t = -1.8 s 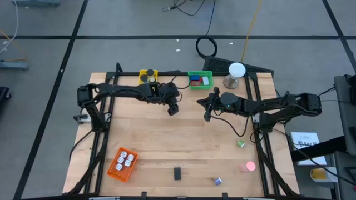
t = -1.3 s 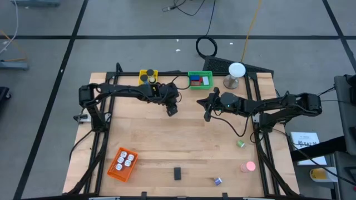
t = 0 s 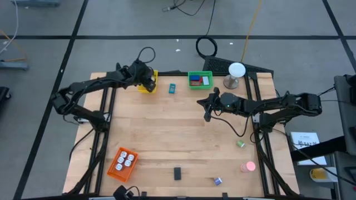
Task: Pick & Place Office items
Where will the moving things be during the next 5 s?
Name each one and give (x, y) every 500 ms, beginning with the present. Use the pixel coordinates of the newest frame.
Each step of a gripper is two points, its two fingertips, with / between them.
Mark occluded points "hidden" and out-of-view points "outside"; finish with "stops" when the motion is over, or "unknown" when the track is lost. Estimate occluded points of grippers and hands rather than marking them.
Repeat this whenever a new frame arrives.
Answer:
robot's left gripper: (146, 75)/(151, 80) (149, 77)/(154, 81) (149, 77)/(154, 81) (150, 78)/(155, 82) (147, 74)/(153, 80) (141, 80)/(144, 83) (146, 89)/(147, 90) (149, 87)/(149, 87) stops

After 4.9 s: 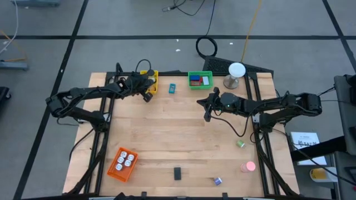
robot's left gripper: (148, 86)/(149, 87) (149, 86)/(149, 86) (156, 96)/(156, 97) (169, 91)/(170, 92) (169, 86)/(175, 92) (168, 87)/(174, 91) (169, 91)/(171, 94) (172, 100)/(173, 101) (169, 90)/(174, 95) stops

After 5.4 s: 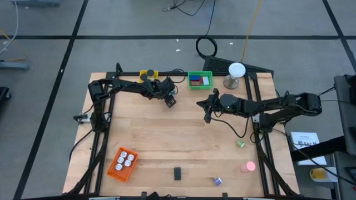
small teal box: (173, 91) (183, 103) (188, 110) (188, 110) (188, 110) (188, 110) (188, 110) (188, 110) hidden hidden hidden
robot's left gripper: (167, 91)/(171, 96) (181, 103)/(182, 108) (186, 107)/(187, 113) (177, 112)/(177, 117) (164, 110)/(164, 110) stops
robot's right gripper: (196, 103)/(196, 103) (197, 103)/(197, 103) (197, 104)/(197, 104) (197, 105)/(197, 104) (191, 103)/(192, 102) (186, 110)/(188, 103) (187, 114)/(187, 106) (187, 114)/(187, 108) (191, 100)/(193, 96) (201, 78)/(204, 76) (202, 79)/(206, 77)

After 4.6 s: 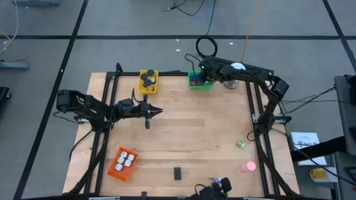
robot's right gripper: (201, 78)/(205, 76) (202, 78)/(206, 77) (203, 80)/(207, 79) (202, 80)/(208, 79) (200, 81)/(203, 79) (191, 115)/(191, 114) (214, 132)/(215, 132) (235, 144)/(240, 140) (239, 148)/(245, 143) (229, 143)/(232, 140) (193, 133)/(194, 129)

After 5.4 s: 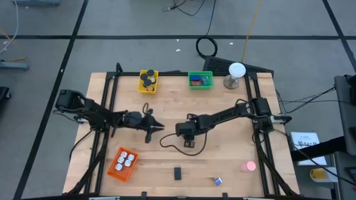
robot's left gripper: (164, 127)/(164, 129) (176, 130)/(176, 140) (179, 132)/(179, 139) (176, 133)/(176, 138) (168, 129)/(166, 133) (169, 130)/(167, 133) (170, 129)/(168, 133) (167, 119)/(165, 128) (154, 112)/(155, 116) stops
robot's right gripper: (185, 135)/(186, 131) (181, 137)/(182, 133) (179, 138)/(179, 134) (179, 139)/(179, 132) (174, 137)/(174, 127) (169, 135)/(168, 126) (167, 133)/(167, 128) (169, 128)/(169, 123) (170, 124)/(171, 119) (171, 129)/(171, 124) (168, 129)/(168, 121)

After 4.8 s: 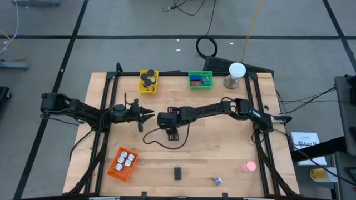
green thread spool: hidden (169, 127) (169, 127) (169, 127) hidden hidden hidden (123, 152) hidden hidden hidden
robot's left gripper: (154, 112)/(155, 115) (159, 117)/(160, 120) (161, 119)/(162, 123) (167, 119)/(171, 128) (167, 121)/(171, 129) (168, 123)/(170, 127) (156, 123)/(157, 128) (127, 143)/(126, 148) (123, 164)/(121, 169) (117, 170)/(115, 176) (115, 169)/(113, 175)
robot's right gripper: (168, 130)/(168, 123) (175, 124)/(175, 122) (190, 114)/(190, 113) stops

